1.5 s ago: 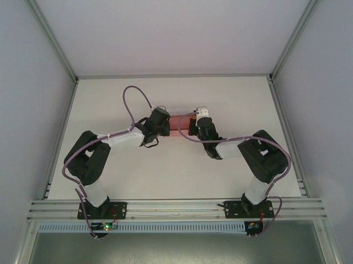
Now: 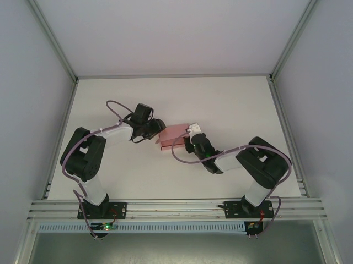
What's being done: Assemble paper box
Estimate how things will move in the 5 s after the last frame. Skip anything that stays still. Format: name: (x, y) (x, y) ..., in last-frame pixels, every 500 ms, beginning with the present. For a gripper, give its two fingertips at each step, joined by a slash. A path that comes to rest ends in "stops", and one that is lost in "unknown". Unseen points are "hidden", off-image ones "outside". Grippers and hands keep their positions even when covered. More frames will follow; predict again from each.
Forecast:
pink paper box: (174, 136) (175, 137) (176, 137) (176, 139) (177, 142) (174, 144) (172, 143) (174, 139) (178, 131) (180, 127) (180, 129)
robot's left gripper: (159, 132)/(165, 128) (160, 132)/(164, 129) (160, 132)/(165, 129) (160, 133)/(165, 130) (162, 133)/(164, 132) (159, 136)/(160, 136) (157, 137)/(158, 136) (153, 134)/(160, 130) (164, 123)/(180, 137) (161, 128)/(174, 145) (165, 131)/(174, 145)
robot's right gripper: (186, 135)/(190, 134) (180, 147)/(195, 135) (188, 120)/(206, 115) (184, 136)/(195, 135) (186, 136)/(192, 136) (186, 136)/(194, 139) (179, 143)/(185, 146) (180, 136)/(183, 139) (187, 126)/(190, 130) (188, 126)/(191, 131) (189, 128)/(192, 134)

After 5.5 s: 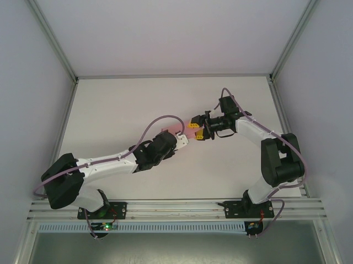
pink paper box: (180, 131) (179, 137) (176, 146) (173, 150) (173, 151) (174, 149) (174, 146) (172, 145) (172, 145) (172, 143) (173, 142)
robot's left gripper: (170, 134)/(175, 142) (168, 138)/(171, 145) (167, 145)/(169, 152) (165, 150)/(166, 157) (166, 150)/(167, 156) (166, 149)/(168, 155) (167, 144)/(169, 151) (166, 144)/(168, 150) (169, 137)/(175, 148) (160, 124)/(173, 139) (152, 138)/(156, 141)
robot's right gripper: (187, 127)/(190, 134) (201, 109)/(213, 117) (197, 132)/(209, 123) (187, 146)/(194, 132) (189, 143)/(191, 138) (192, 142)/(192, 141) (187, 135)/(187, 135) stops

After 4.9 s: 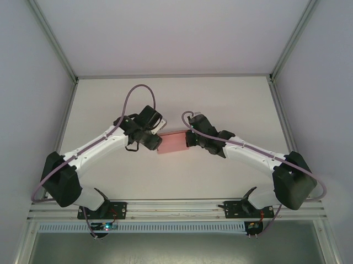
pink paper box: (173, 141) (171, 142) (169, 140) (168, 139) (169, 141) (169, 142) (171, 142) (171, 143) (169, 141) (168, 140) (165, 139)
robot's left gripper: (150, 137)/(157, 142) (155, 137)/(155, 137) (155, 132)/(155, 132) (154, 132)/(154, 132) (154, 137)/(154, 137) (151, 140)/(151, 140) (153, 139)/(153, 139) (144, 142)/(162, 146) (140, 140)/(156, 134) (151, 140)/(154, 138) (153, 135)/(154, 134)
robot's right gripper: (188, 134)/(188, 134) (187, 134)/(187, 134) (185, 135)/(186, 135) (185, 134)/(185, 134) (185, 137)/(185, 137) (180, 135)/(194, 131) (181, 131)/(191, 131) (181, 133)/(187, 133) (180, 132)/(184, 133) (180, 132)/(182, 132) (181, 128)/(182, 128)

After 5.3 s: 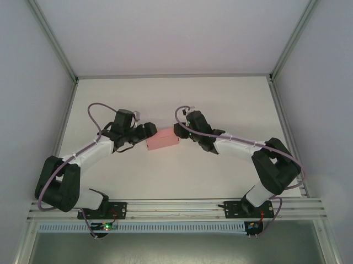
pink paper box: (163, 139) (162, 139) (162, 139) (161, 138) (165, 134) (165, 132) (165, 130) (167, 130) (174, 137) (178, 140) (178, 140)
robot's left gripper: (146, 136)/(156, 130) (111, 121)/(130, 114) (93, 146)/(113, 137) (92, 151)/(112, 141) (92, 149)/(112, 139) (106, 144)/(125, 135) (139, 136)/(153, 129) (151, 133)/(160, 131) (162, 136)/(166, 137) stops
robot's right gripper: (175, 126)/(182, 125) (169, 114)/(184, 103) (168, 134)/(160, 116) (161, 143)/(156, 130) (168, 125)/(168, 120) (171, 131)/(172, 112) (172, 118)/(178, 102) (172, 113)/(180, 100) (174, 121)/(181, 109) (180, 147)/(187, 134) (181, 149)/(188, 134)

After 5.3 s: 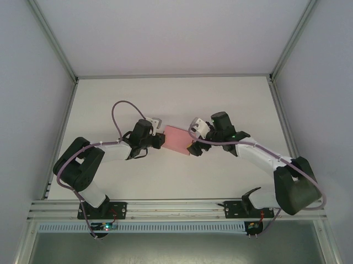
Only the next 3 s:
pink paper box: (178, 140) (177, 138) (177, 137) (174, 132) (170, 132) (171, 138) (173, 140)
robot's left gripper: (164, 137)/(165, 137) (164, 137)/(165, 137) (164, 137)/(164, 137) (161, 135)/(163, 135) (159, 143)/(163, 142) (119, 144)/(137, 138) (85, 135)/(103, 125)
robot's right gripper: (187, 146)/(196, 131) (185, 140)/(201, 137) (178, 132)/(192, 135) (175, 129)/(189, 128) (149, 127)/(159, 120) (146, 137)/(156, 131) (210, 110)/(228, 108)

